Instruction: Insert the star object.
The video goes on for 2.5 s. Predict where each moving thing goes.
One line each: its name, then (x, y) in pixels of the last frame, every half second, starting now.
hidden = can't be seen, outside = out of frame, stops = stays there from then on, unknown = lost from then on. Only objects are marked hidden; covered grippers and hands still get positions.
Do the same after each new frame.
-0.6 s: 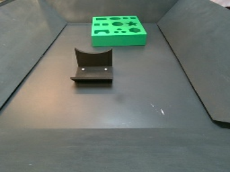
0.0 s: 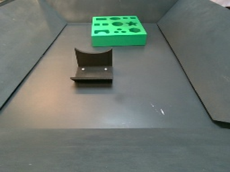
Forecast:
brown star peg: hidden (130, 1) (131, 4) (132, 9) (133, 11) (133, 13)

